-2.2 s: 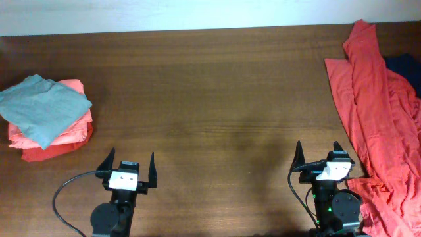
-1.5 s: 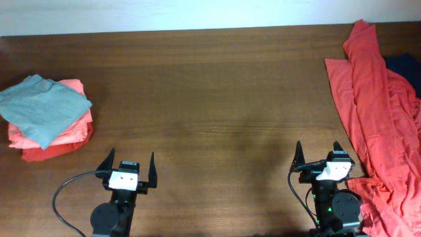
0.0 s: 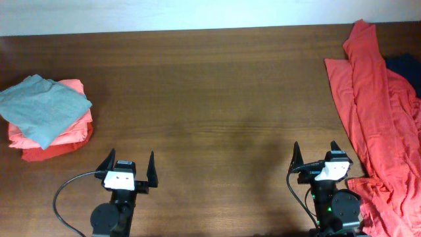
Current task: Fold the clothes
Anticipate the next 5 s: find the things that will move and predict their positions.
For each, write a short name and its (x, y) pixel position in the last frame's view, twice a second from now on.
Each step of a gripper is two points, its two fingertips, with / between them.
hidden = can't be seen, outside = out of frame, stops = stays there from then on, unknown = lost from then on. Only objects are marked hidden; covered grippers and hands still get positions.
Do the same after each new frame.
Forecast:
red soccer T-shirt: (382, 128) (382, 128) (382, 128) (382, 128) (382, 128) (382, 128) (381, 128) (363, 123) (334, 114) (328, 115) (328, 115)
navy blue garment: (407, 128) (407, 128) (407, 128) (407, 128) (407, 128) (407, 128) (407, 128) (402, 130) (393, 132) stops
robot's left gripper: (114, 151)/(150, 154) (106, 143)/(145, 146) (109, 130)/(148, 133) (114, 129)/(152, 133) (114, 129)/(152, 133) (114, 129)/(152, 133) (114, 129)/(152, 133) (113, 124)/(151, 129) (114, 124)/(152, 129) (114, 125)/(152, 130) (127, 124)/(161, 130)
robot's right gripper: (297, 143)/(332, 142) (305, 140)/(341, 142) (305, 131)/(343, 133) (372, 170)/(396, 201) (364, 187)/(383, 217) (367, 189)/(380, 211) (373, 199)/(373, 199) (318, 165)/(319, 165) (218, 127)/(227, 125) (207, 131)/(235, 123) (244, 133)/(276, 128)

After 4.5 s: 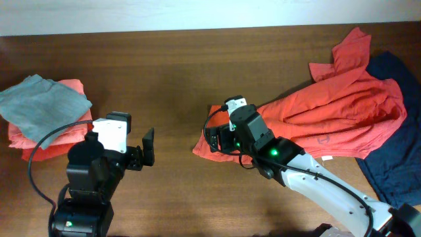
red soccer T-shirt: (328, 115) (328, 115) (328, 115) (327, 115) (301, 112) (240, 105) (228, 104) (226, 105) (191, 100) (182, 98) (182, 98)
navy blue garment: (393, 132) (393, 132) (393, 132) (393, 132) (385, 130) (364, 127) (360, 126) stops
robot's left gripper: (114, 125)/(152, 130) (127, 124)/(161, 130) (195, 143)/(223, 146) (213, 148)/(224, 147) (171, 106)/(171, 106) (110, 103)/(137, 89) (155, 139)/(180, 130) (163, 129)/(163, 129) (93, 99)/(121, 82) (152, 154)/(180, 141) (157, 144)/(179, 131)
robot's right gripper: (207, 131)/(235, 123) (244, 133)/(276, 128) (298, 119)/(334, 126) (298, 121)/(334, 127) (298, 122)/(334, 128) stops

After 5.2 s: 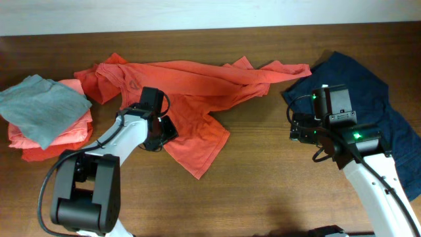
red soccer T-shirt: (182, 98) (182, 99) (165, 114) (160, 118) (166, 119) (176, 121) (185, 130) stops
robot's left gripper: (162, 141)/(173, 134) (168, 139)/(168, 139) (115, 153)/(115, 153) (115, 153)/(115, 153) (115, 152)/(115, 152) stops
robot's right gripper: (298, 124)/(335, 129) (298, 124)/(335, 128) (279, 130)/(311, 131) (255, 147)/(281, 142) (269, 109)/(270, 109) (286, 119)/(287, 119) (294, 117)/(314, 114) (294, 140)/(315, 142) (285, 177)/(304, 186) (279, 188)/(296, 200) (291, 191)/(292, 192)

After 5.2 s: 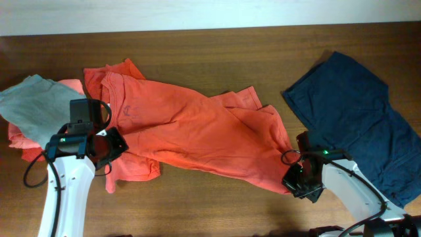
red soccer T-shirt: (185, 130) (178, 120) (205, 112) (215, 138) (212, 87) (193, 49) (200, 69) (209, 94) (216, 115) (211, 106) (209, 101)
robot's left gripper: (114, 149)/(114, 149) (105, 134)/(105, 134) (61, 94)/(61, 94) (66, 77)/(66, 77) (107, 6)/(107, 6) (96, 30)/(96, 30) (126, 113)/(126, 113) (130, 155)/(130, 155) (127, 179)/(127, 179) (122, 148)/(122, 148) (121, 117)/(121, 117)
robot's right gripper: (291, 191)/(292, 191) (314, 135)/(314, 135) (392, 94)/(392, 94) (396, 77)/(396, 78) (345, 35)/(345, 35) (374, 51)/(374, 51) (334, 116)/(335, 116) (325, 153)/(325, 153) (323, 171)/(324, 171) (323, 149)/(324, 149) (322, 120)/(322, 120)

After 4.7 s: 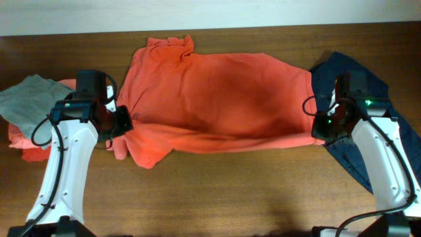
robot's left gripper: (121, 127)/(121, 127) (122, 115)/(122, 115) (126, 116)/(126, 116) (125, 105)/(125, 105) (115, 100)/(136, 92) (121, 140)/(139, 133) (135, 138)/(135, 138) (126, 68)/(148, 62) (128, 122)/(145, 116) (131, 131)/(146, 126) (133, 128)/(146, 124)
robot's right gripper: (323, 133)/(323, 133) (319, 114)/(320, 114) (316, 110)/(316, 110) (316, 108)/(316, 108) (308, 102)/(324, 106) (306, 118)/(324, 122) (306, 118)/(324, 122) (306, 118)/(324, 122) (307, 117)/(321, 121) (299, 121)/(314, 123) (301, 116)/(312, 117)

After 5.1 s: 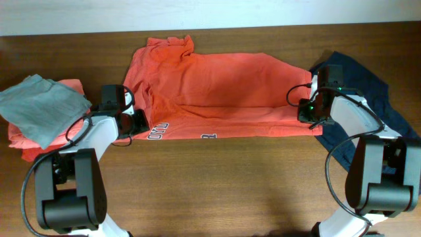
red soccer T-shirt: (210, 95) (210, 95) (210, 94) (210, 93) (209, 91) (209, 93) (209, 93) (209, 93) (208, 99) (206, 104) (201, 110)
robot's left gripper: (133, 127)/(146, 123) (133, 126)/(146, 122) (133, 126)/(146, 122) (133, 126)/(146, 122) (133, 126)/(146, 122) (133, 126)/(146, 122) (133, 126)/(146, 122) (133, 126)/(146, 122) (133, 126)/(146, 122) (134, 135)/(141, 132) (122, 157)/(128, 153)
robot's right gripper: (304, 116)/(309, 117) (303, 118)/(312, 120) (308, 120)/(308, 120) (311, 97)/(311, 97) (313, 94)/(314, 94) (314, 95)/(316, 95) (312, 104)/(315, 105) (302, 119)/(313, 122) (312, 141)/(312, 141) (318, 133)/(322, 134) (342, 121)/(343, 121)

